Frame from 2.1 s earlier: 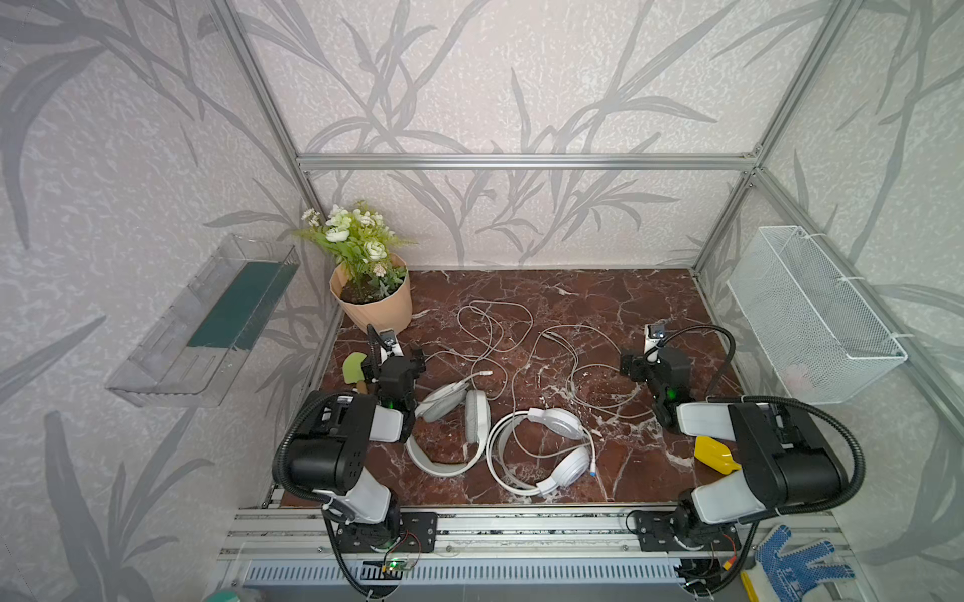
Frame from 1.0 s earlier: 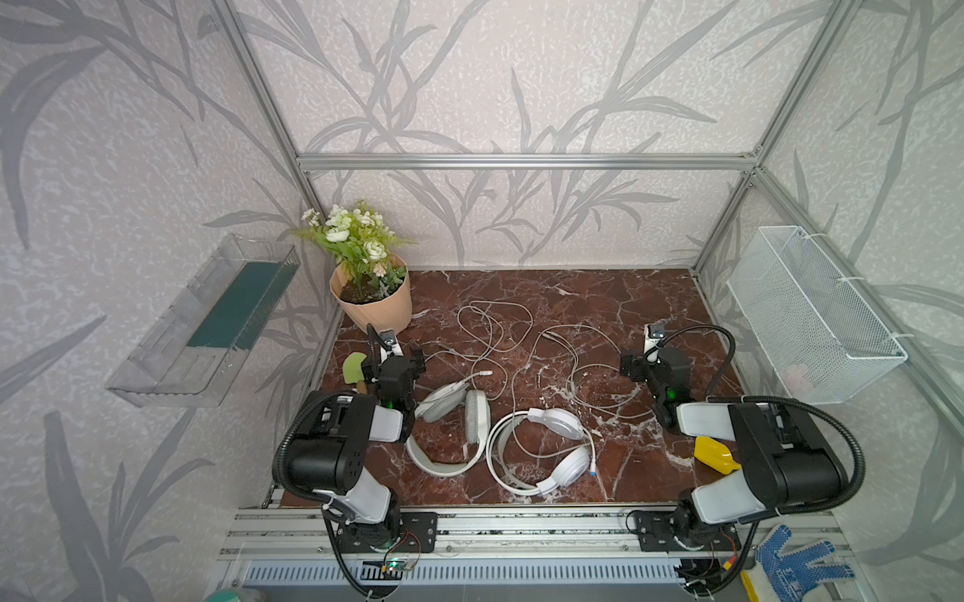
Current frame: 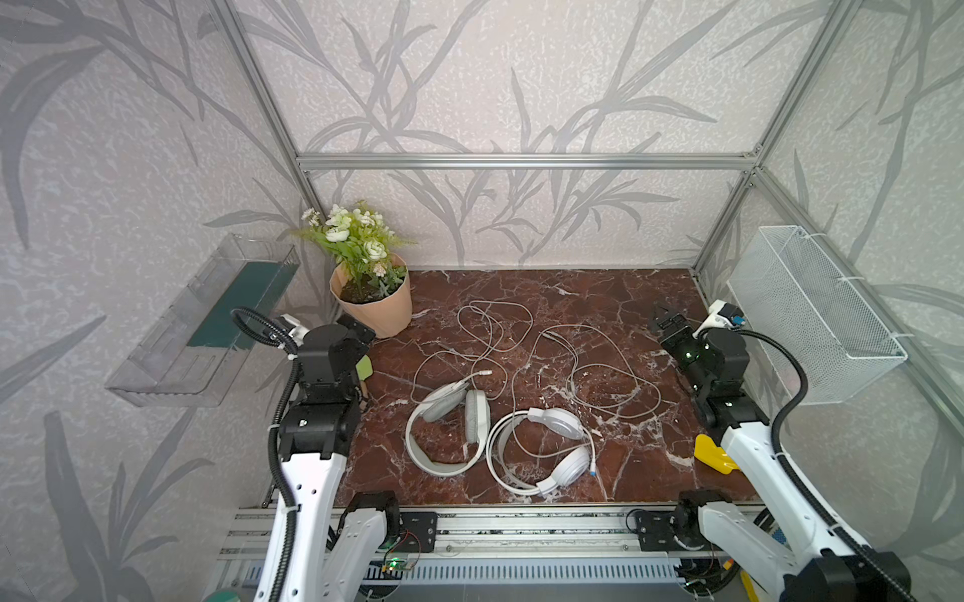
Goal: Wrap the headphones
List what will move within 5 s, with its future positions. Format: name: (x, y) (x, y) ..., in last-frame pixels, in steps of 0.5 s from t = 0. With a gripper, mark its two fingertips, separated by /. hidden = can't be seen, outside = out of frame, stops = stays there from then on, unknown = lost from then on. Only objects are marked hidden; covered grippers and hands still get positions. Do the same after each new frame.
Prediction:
white headset with microphone: (449, 426) (449, 426) (449, 426) (449, 426) (449, 426) (449, 426) (451, 423) (455, 413) (462, 392) (462, 386) (469, 384)
left gripper: (340, 316)/(371, 334) (389, 412)/(411, 424) (403, 451)/(423, 440) (403, 465)/(428, 449) (408, 467)/(430, 450) (412, 467)/(430, 452) (418, 464)/(426, 455) (418, 453)/(426, 446) (412, 419)/(422, 415) (400, 397)/(411, 394) (405, 390)/(417, 387)
right gripper: (654, 321)/(679, 313) (622, 332)/(647, 322) (607, 341)/(630, 329) (602, 343)/(623, 333) (600, 344)/(621, 334) (598, 345)/(619, 334) (596, 345)/(617, 334) (593, 345)/(614, 334) (590, 344)/(609, 331) (594, 341)/(616, 328) (558, 359)/(572, 348)

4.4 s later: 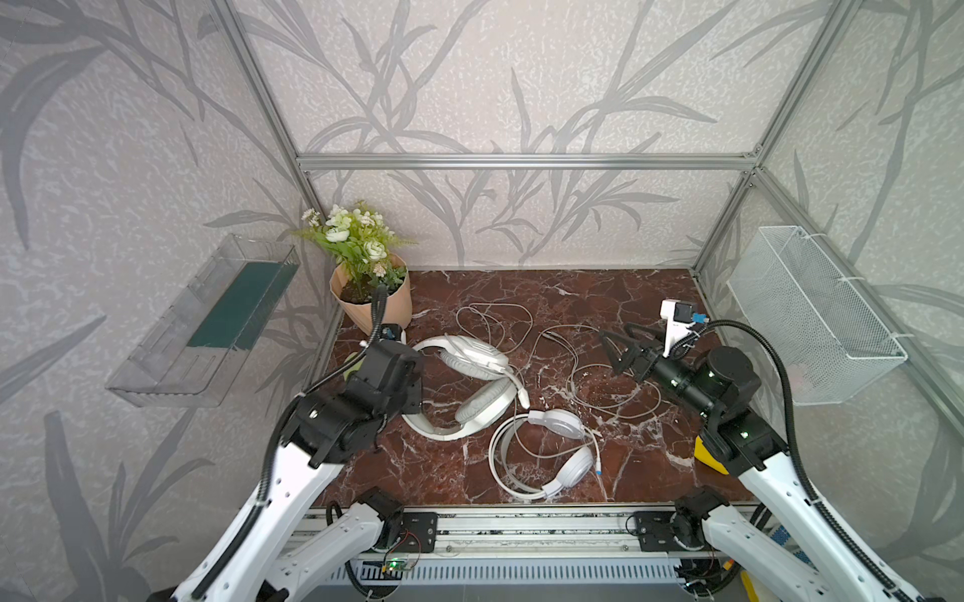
white headset with microphone: (461, 387) (468, 385) (474, 383) (475, 378) (473, 375) (472, 372) (462, 356) (451, 335) (454, 352) (459, 372) (460, 380)
thin white headset cable: (491, 339) (492, 341) (494, 343) (493, 345) (492, 349) (491, 352) (488, 355) (485, 358) (480, 365) (484, 364) (487, 361)
left gripper: (399, 399)/(410, 396) (404, 392)/(416, 389) (408, 384)/(422, 381) (410, 378)/(422, 375) (408, 376)/(420, 373) (405, 373)/(417, 370) (397, 362)/(409, 359) (386, 347)/(398, 346) (396, 365)/(406, 362) (402, 383)/(413, 380) (405, 391)/(416, 388)
right gripper: (601, 337)/(625, 324) (565, 356)/(581, 344) (529, 374)/(537, 365) (507, 395)/(513, 388) (491, 416)/(496, 409) (476, 437)/(479, 431) (478, 439)/(481, 434) (482, 439)/(486, 436) (476, 446)/(481, 443) (486, 420)/(491, 417) (488, 394)/(492, 391)

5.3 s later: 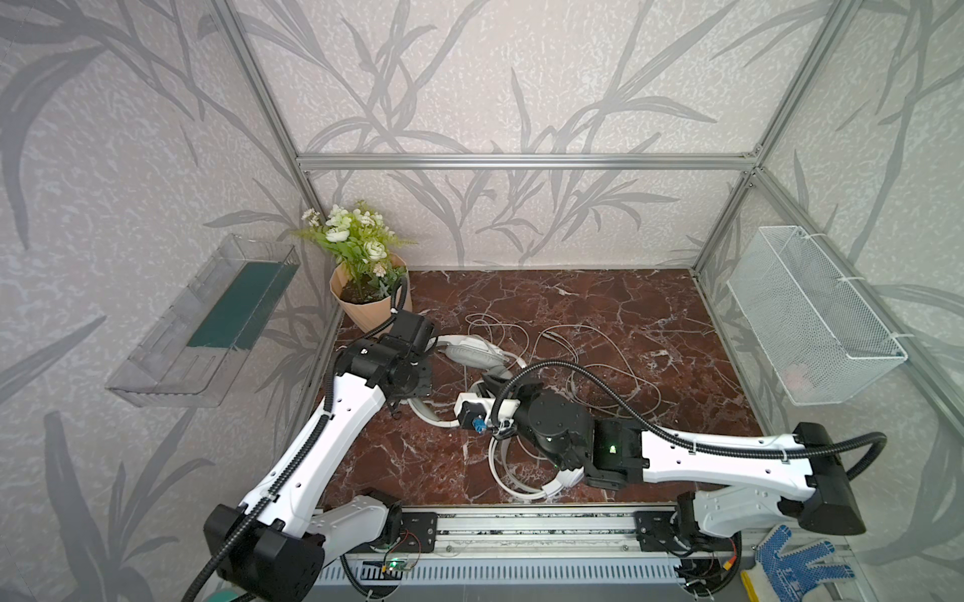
white headset with microphone: (459, 379) (459, 378) (459, 378) (459, 380) (458, 371) (454, 351) (446, 308) (452, 302) (453, 303) (443, 301) (452, 306)
left gripper: (405, 391)/(416, 388) (405, 389)/(416, 386) (405, 388)/(416, 385) (404, 389)/(415, 386) (402, 381)/(413, 378) (395, 364)/(407, 361) (378, 326)/(393, 323) (383, 318)/(398, 315) (384, 318)/(399, 315) (372, 321)/(387, 318) (388, 324)/(401, 321)
right gripper: (484, 378)/(488, 375) (482, 365)/(487, 362) (481, 353)/(485, 350) (486, 356)/(492, 352) (514, 372)/(523, 364) (538, 393)/(550, 380) (516, 417)/(526, 406) (505, 421)/(511, 415) (503, 423)/(507, 419) (506, 423)/(510, 419) (475, 452)/(479, 447)

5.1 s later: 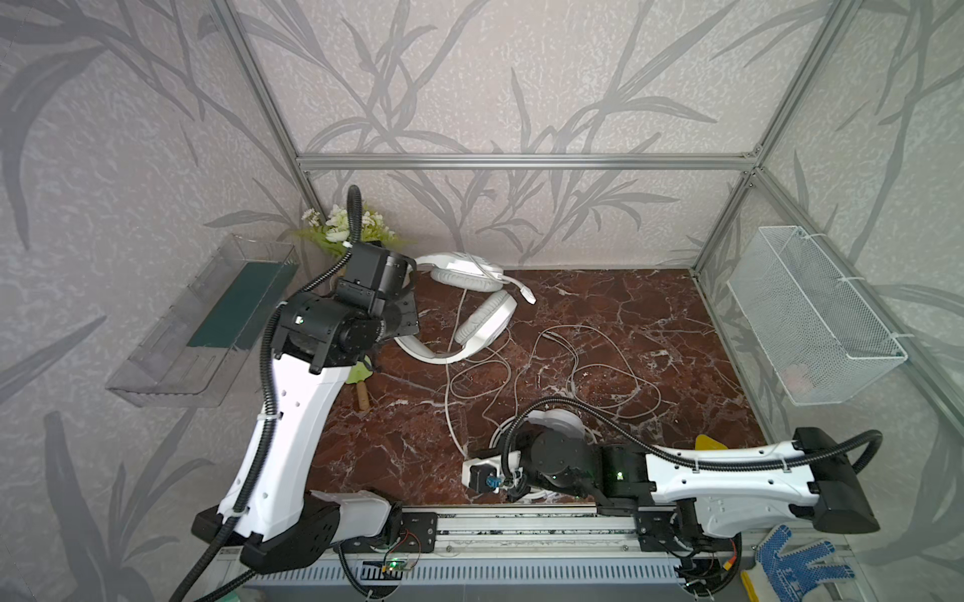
white headset with microphone: (453, 307) (463, 365) (465, 381) (474, 391) (484, 394) (493, 387) (502, 379) (508, 384) (502, 384) (487, 387) (475, 371)
thin white headset cable: (474, 378) (481, 380) (484, 380) (486, 380) (489, 378) (492, 369) (496, 361) (498, 365) (493, 369) (486, 380) (474, 369)
left gripper: (392, 325)/(404, 322) (408, 371)/(419, 368) (411, 386)/(422, 383) (418, 393)/(429, 390) (428, 395)/(439, 392) (439, 390)/(449, 388) (449, 385)/(459, 384) (454, 387)/(464, 385) (445, 386)/(456, 384) (428, 390)/(439, 389) (415, 380)/(426, 379)
right gripper: (468, 458)/(473, 453) (495, 426)/(499, 422) (510, 398)/(514, 394) (509, 380)/(513, 375) (502, 337)/(507, 334) (497, 324)/(501, 321) (491, 310)/(496, 307) (490, 311)/(494, 308) (490, 312)/(494, 309) (509, 330)/(513, 327) (523, 379)/(528, 376)

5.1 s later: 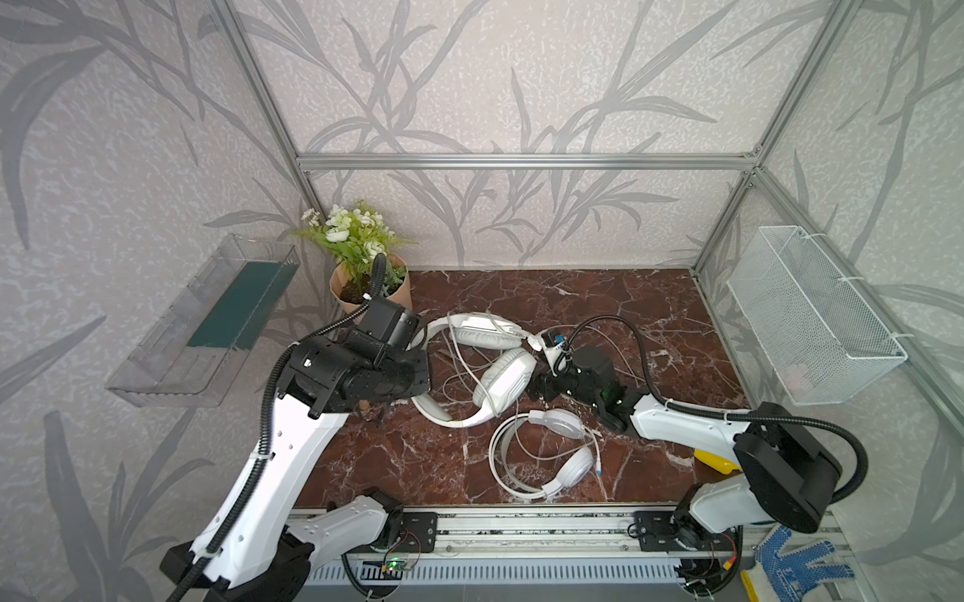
white headset with microphone: (473, 367) (473, 360) (473, 360) (473, 360) (464, 354) (444, 334) (439, 330) (443, 355) (449, 378) (456, 384) (458, 385)
thin white headset cable: (471, 366) (465, 364) (465, 364) (465, 364) (461, 361) (457, 362) (459, 367) (462, 379) stops
left gripper: (413, 378)/(423, 376) (410, 372)/(422, 370) (410, 372)/(422, 370) (410, 372)/(422, 370) (398, 367)/(410, 366) (380, 352)/(392, 350) (381, 348)/(393, 346) (392, 370)/(402, 367) (399, 393)/(410, 390) (410, 397)/(420, 394) (411, 397)/(422, 394)
right gripper: (526, 390)/(530, 387) (502, 424)/(506, 427) (503, 411)/(508, 414) (497, 415)/(502, 418) (496, 417)/(500, 420) (485, 428)/(490, 425) (487, 430)/(492, 426) (493, 414)/(497, 409) (494, 379)/(499, 376) (487, 372)/(491, 369) (473, 374)/(478, 370)

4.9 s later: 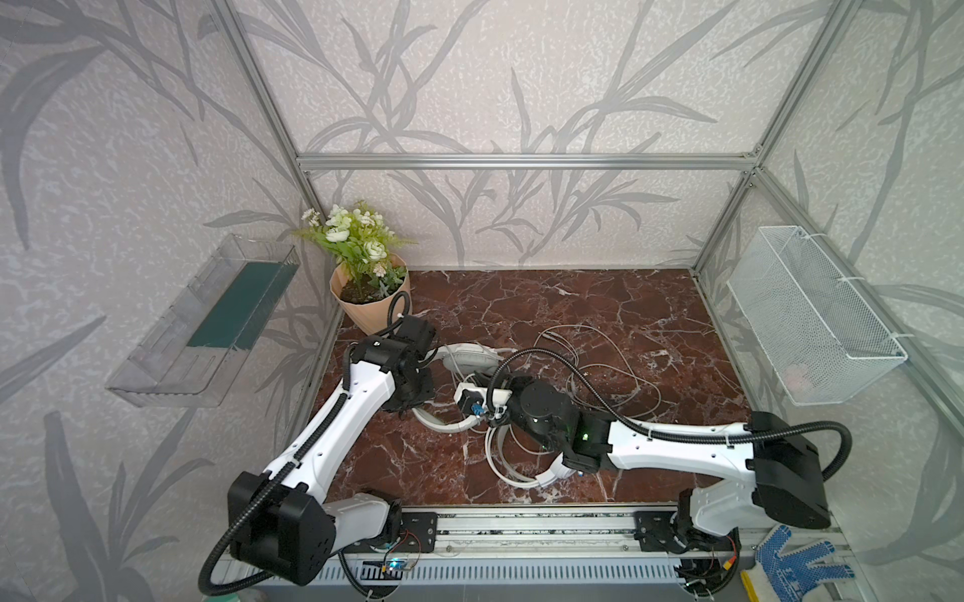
white headset with microphone: (458, 385) (458, 385) (458, 385) (457, 383) (456, 381) (456, 382) (456, 382) (455, 362) (452, 346) (449, 331) (446, 327)
thin white headset cable: (464, 384) (464, 384) (464, 384) (467, 382) (470, 380) (471, 381) (468, 382) (467, 383) (464, 373) (461, 363) (460, 360)
left gripper: (411, 397)/(422, 394) (411, 397)/(422, 394) (411, 397)/(422, 394) (408, 395)/(419, 392) (407, 394)/(417, 391) (407, 394)/(417, 391) (404, 394)/(414, 391) (399, 377)/(409, 374) (393, 362)/(404, 360) (387, 348)/(399, 346) (384, 344)/(396, 343)
right gripper: (474, 376)/(479, 372) (468, 366)/(473, 363) (474, 354)/(479, 351) (492, 344)/(505, 333) (498, 343)/(521, 321) (503, 348)/(533, 317) (517, 330)/(553, 307) (535, 383)/(560, 355) (510, 412)/(527, 393) (485, 441)/(494, 430) (492, 433)/(499, 426)

